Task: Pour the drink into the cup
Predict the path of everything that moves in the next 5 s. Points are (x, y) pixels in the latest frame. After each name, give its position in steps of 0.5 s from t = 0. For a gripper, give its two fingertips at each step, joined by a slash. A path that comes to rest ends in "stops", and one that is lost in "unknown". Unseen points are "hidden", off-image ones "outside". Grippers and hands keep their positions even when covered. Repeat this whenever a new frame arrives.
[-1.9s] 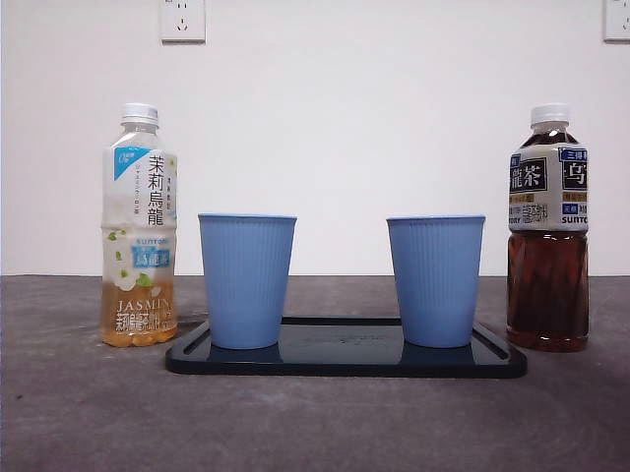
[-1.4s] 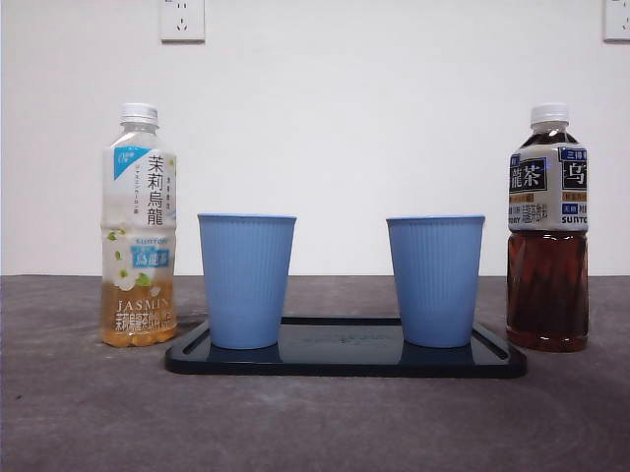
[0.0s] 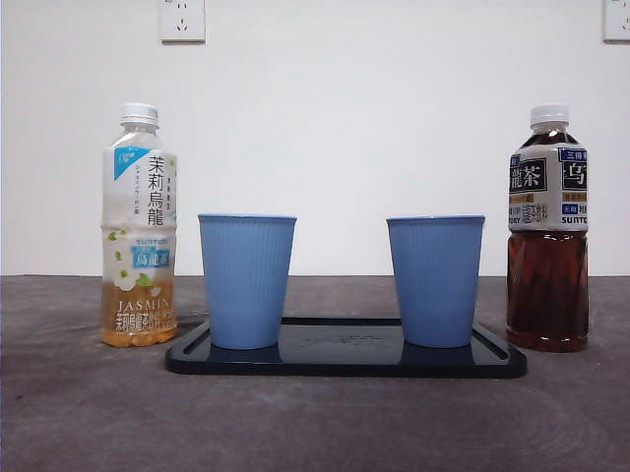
dark oolong tea bottle: (547, 233) (547, 233) (547, 233) (547, 233) (547, 233) (577, 205) (600, 130) (601, 116) (586, 144) (576, 157) (560, 98)
right gripper: outside (604, 74)/(628, 106) (549, 180)/(628, 206) (510, 236)/(587, 255) (505, 251)/(581, 265) (539, 225)/(589, 237) (590, 161)/(621, 169) (626, 155)/(628, 157) (625, 182)/(628, 179) (616, 192)/(628, 187) (569, 129)/(602, 124)

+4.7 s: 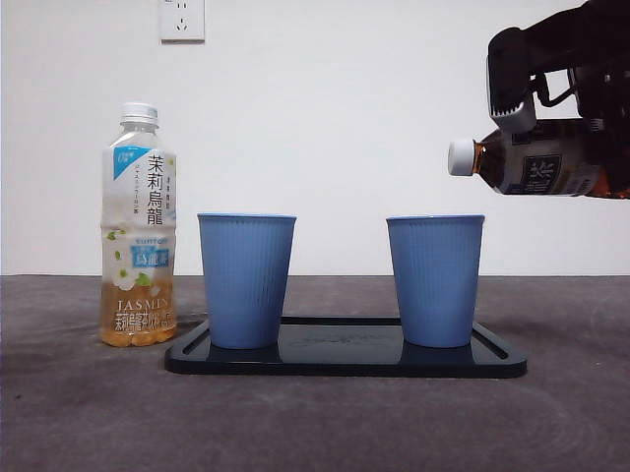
dark oolong tea bottle: (573, 158) (553, 62) (574, 110) (548, 199) (540, 233) (545, 234) stops
left gripper: outside outside outside outside outside outside outside (114, 110)/(36, 157) (146, 178)/(67, 208) (178, 255)/(102, 269) (174, 257)/(112, 268)
right gripper: (612, 192)/(628, 187) (542, 92)/(586, 86) (540, 131)/(587, 141) (511, 222)/(559, 227) (503, 254)/(557, 258) (509, 251)/(575, 255) (528, 227)/(604, 232) (562, 137)/(624, 144) (590, 57)/(628, 66) (596, 41)/(628, 51) (596, 41)/(628, 51)

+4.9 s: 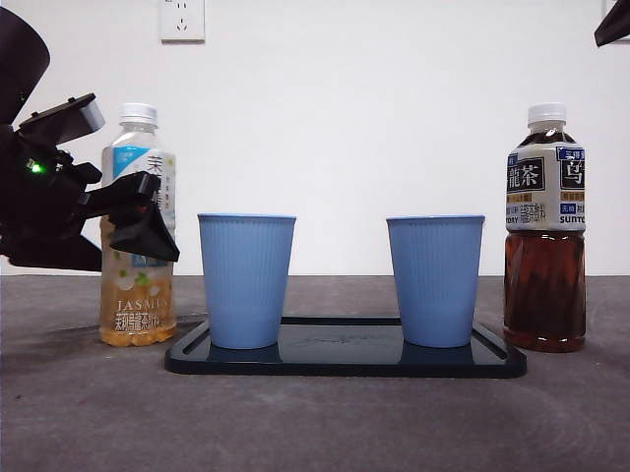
jasmine tea bottle: (138, 230) (130, 230) (92, 174) (65, 118) (82, 138) (97, 158) (99, 158) (126, 82) (126, 79) (113, 130) (123, 186)
left gripper: (176, 257)/(112, 268) (165, 258)/(110, 266) (116, 210)/(66, 202) (61, 156)/(23, 149) (61, 174)/(32, 166) (62, 191)/(41, 182) (64, 192)/(43, 182) (135, 117)/(91, 103) (160, 109)/(104, 110) (153, 164)/(98, 172) (161, 219)/(107, 227)
right gripper: (596, 40)/(628, 50) (597, 46)/(628, 56) (598, 49)/(628, 59) (598, 49)/(628, 59) (597, 49)/(628, 59) (596, 50)/(628, 59) (596, 51)/(628, 61) (598, 57)/(628, 67) stops

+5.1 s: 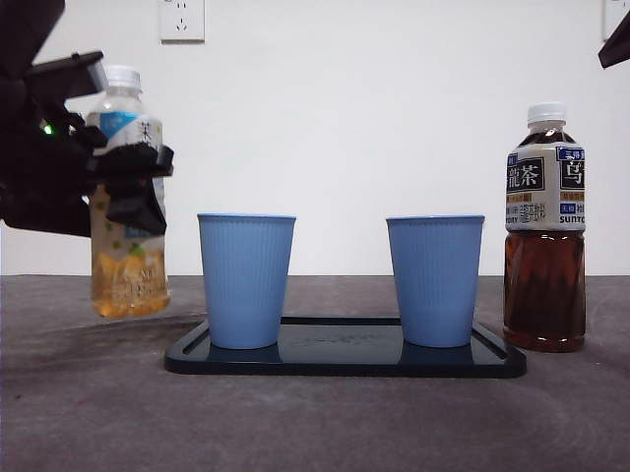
jasmine tea bottle: (127, 198) (129, 229) stops
left gripper: (164, 230)/(110, 237) (164, 260)/(110, 265) (169, 260)/(104, 265) (160, 243)/(74, 249) (102, 190)/(20, 197) outside outside outside outside outside outside

